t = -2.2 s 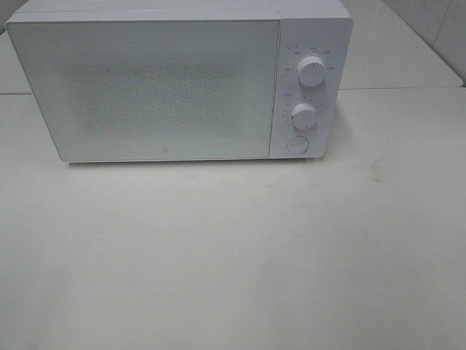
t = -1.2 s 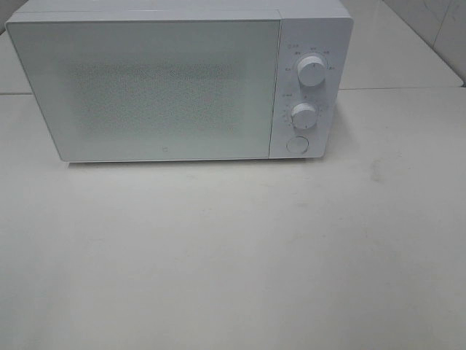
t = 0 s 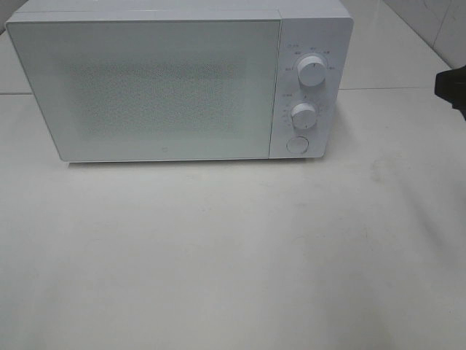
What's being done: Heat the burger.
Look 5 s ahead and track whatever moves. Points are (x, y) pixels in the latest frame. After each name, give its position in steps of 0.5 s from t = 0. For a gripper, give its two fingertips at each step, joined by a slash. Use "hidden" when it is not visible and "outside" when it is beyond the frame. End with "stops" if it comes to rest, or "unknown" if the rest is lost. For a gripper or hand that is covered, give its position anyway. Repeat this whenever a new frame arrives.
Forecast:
black robot gripper: (439, 76)/(445, 75) (400, 78)/(406, 78) (382, 100)/(389, 100) (340, 130)/(346, 129) (306, 137)/(312, 136) (306, 130)/(312, 131) (317, 136)/(320, 139) (328, 147)/(329, 152) (327, 157)/(327, 163) (310, 155)/(310, 161) (299, 147)/(299, 153)

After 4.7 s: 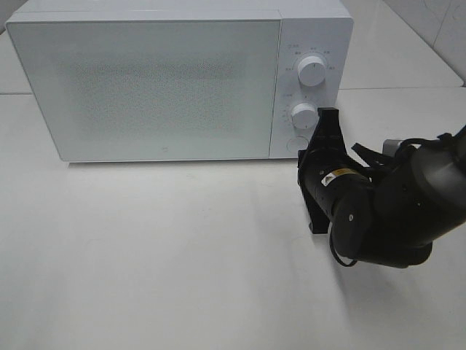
white microwave door: (151, 90) (151, 90) (151, 90) (151, 90) (151, 90) (127, 121) (103, 152) stops
black robot gripper: (303, 152)/(303, 157) (296, 144)/(296, 149) (299, 137)/(299, 142) (294, 141)/(294, 147) (296, 141)/(296, 147) (296, 139)/(296, 144) (295, 137)/(295, 142) (294, 135)/(296, 140) (290, 134)/(292, 138) (285, 133)/(288, 137) (297, 149)/(297, 153)

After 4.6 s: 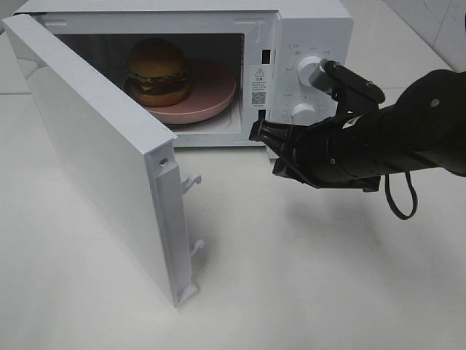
black robot gripper: (284, 133)/(287, 136) (300, 153)/(300, 157) (316, 172)/(313, 178) (322, 153)/(333, 175) (328, 135)/(353, 171) (288, 109)/(313, 173) (249, 102)/(274, 147) (217, 98)/(234, 141) (204, 99)/(219, 140) (194, 102)/(205, 139) (187, 102)/(196, 134)

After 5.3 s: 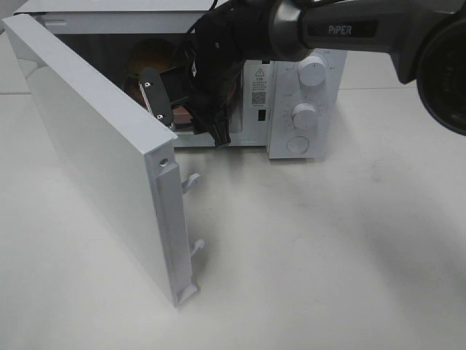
pink plate: (180, 91) (175, 91) (173, 91) (170, 91) (167, 91) (167, 91) (168, 92) (168, 90) (169, 88) (169, 87) (171, 91)
burger: (157, 74) (150, 74) (148, 74) (144, 74) (141, 74) (141, 75) (143, 75) (144, 73) (144, 71) (145, 70) (147, 76)
black robot gripper: (186, 101)/(194, 128) (183, 106)/(186, 118) (182, 107)/(185, 117) (179, 107)/(181, 116) (176, 106)/(178, 115) (175, 107)/(177, 116) (175, 108)/(177, 118) (177, 106)/(179, 116) (179, 104)/(181, 114) (182, 104)/(184, 114) (188, 111)/(190, 120)

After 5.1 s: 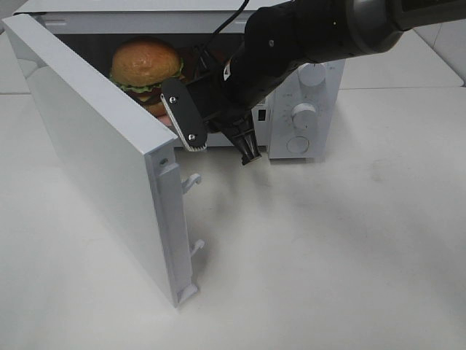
pink plate: (171, 91) (176, 101) (187, 116) (208, 129) (233, 142) (260, 158) (303, 172) (365, 174) (426, 168) (465, 171) (465, 186)
burger: (147, 77) (150, 87) (160, 101) (183, 112) (205, 124) (229, 136) (264, 146) (324, 142) (394, 131) (450, 131) (465, 146)
black robot gripper: (189, 112)/(191, 121) (198, 124)/(200, 134) (214, 142)/(216, 152) (240, 159)/(243, 170) (268, 180)/(272, 190) (298, 206)/(304, 218) (338, 229)/(345, 245) (389, 232)/(395, 248) (435, 224)/(438, 240) (465, 219)/(465, 235) outside

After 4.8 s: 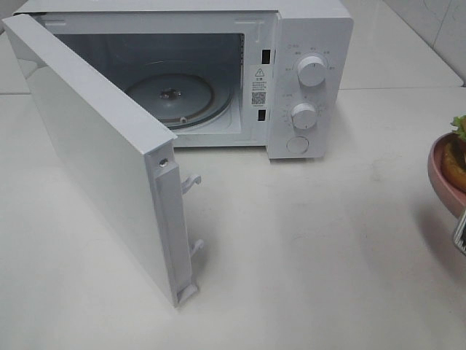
pink plate: (465, 186) hidden hidden hidden (465, 241) stops
burger: (465, 146) hidden hidden hidden hidden hidden hidden hidden (465, 206) stops
black robot gripper: outside outside (465, 255)/(465, 270) (461, 257)/(459, 271) (451, 259)/(448, 273) (454, 247)/(439, 258) (459, 233)/(436, 247) (465, 222)/(441, 244) outside outside outside

